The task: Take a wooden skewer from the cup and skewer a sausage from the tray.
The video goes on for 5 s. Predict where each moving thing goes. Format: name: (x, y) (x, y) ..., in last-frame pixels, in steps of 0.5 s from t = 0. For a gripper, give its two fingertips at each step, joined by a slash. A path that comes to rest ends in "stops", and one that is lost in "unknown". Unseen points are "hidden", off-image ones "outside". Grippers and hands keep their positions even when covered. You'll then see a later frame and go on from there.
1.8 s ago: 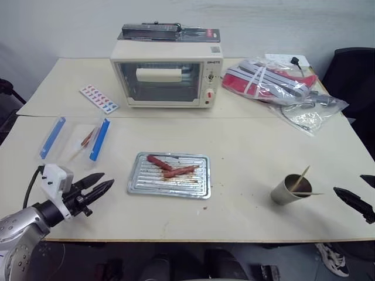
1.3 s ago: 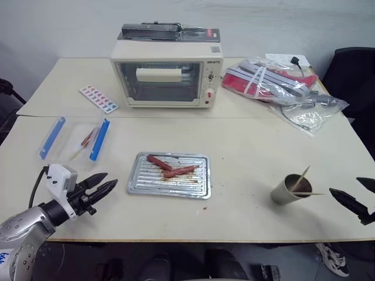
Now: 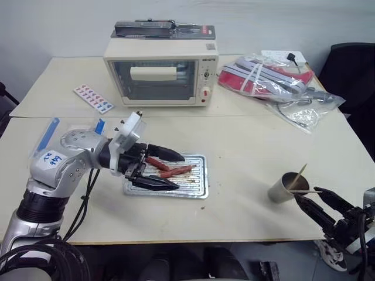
wooden skewer: (300, 192) (300, 190) (311, 178) (299, 154) (245, 121) (236, 120) (234, 121) (237, 123) (239, 125) (239, 126) (194, 134)
left gripper: (185, 160)/(179, 187) (188, 158)/(182, 185) (189, 156)/(184, 182) (187, 146)/(188, 171) (196, 118)/(204, 143) (210, 117)/(216, 134) (219, 118)/(223, 130) (225, 120)/(228, 128) (231, 123)/(232, 127) (231, 125)/(232, 129) (189, 132)/(190, 136)
right gripper: (294, 195)/(314, 187) (305, 186)/(313, 181) (328, 166)/(330, 163) (323, 135)/(325, 132) (270, 102)/(271, 98) (260, 101)/(262, 98) (258, 101)/(260, 98) (260, 103)/(262, 100) (262, 104)/(264, 101) (261, 107)/(264, 103) (261, 127)/(267, 118)

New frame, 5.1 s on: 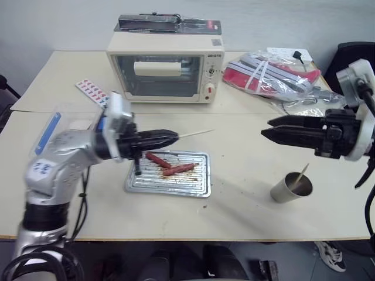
wooden skewer: (183, 136) (130, 149) (113, 169) (111, 168) (115, 167) (116, 165) (117, 163) (134, 161) (156, 161) (162, 162) (158, 160)
red sausage: (179, 170) (176, 170) (174, 171) (173, 171) (171, 171) (171, 171) (171, 171) (190, 157) (206, 161) (211, 165) (215, 162)
left gripper: (178, 134)/(179, 138) (124, 148)/(124, 152) (106, 169)/(107, 172) (104, 168)/(106, 172) (109, 166)/(110, 170) (110, 164)/(111, 168) (111, 163)/(112, 166) (127, 159)/(128, 164) (150, 158)/(150, 163) (155, 158)/(155, 163) (151, 156)/(151, 161)
right gripper: (261, 132)/(268, 122) (231, 137)/(234, 106) (198, 156)/(193, 132) (176, 170)/(172, 151) (174, 175)/(172, 159) (175, 174)/(173, 165) (175, 173)/(174, 167) (195, 160)/(194, 153) (212, 166)/(211, 157) (216, 169)/(217, 160) (220, 167)/(221, 157)

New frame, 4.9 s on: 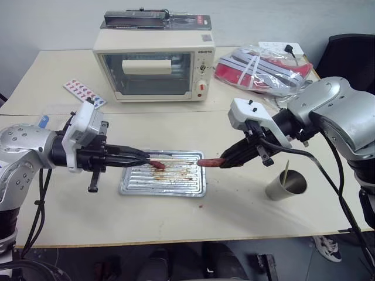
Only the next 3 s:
wooden skewer: (156, 159) (163, 161) (166, 161) (172, 162) (176, 162) (155, 155) (134, 147)
red sausage: (215, 162) (214, 162) (213, 162) (209, 164) (206, 163) (181, 151) (156, 138)
left gripper: (150, 156)/(150, 161) (157, 157)/(157, 163) (159, 157)/(159, 163) (166, 158)/(166, 163) (171, 158)/(171, 163) (148, 154)/(149, 158) (125, 149)/(126, 153)
right gripper: (220, 167)/(221, 157) (219, 166)/(219, 157) (217, 167)/(218, 157) (214, 169)/(214, 160) (210, 168)/(211, 159) (208, 154)/(207, 135) (206, 140)/(203, 111)

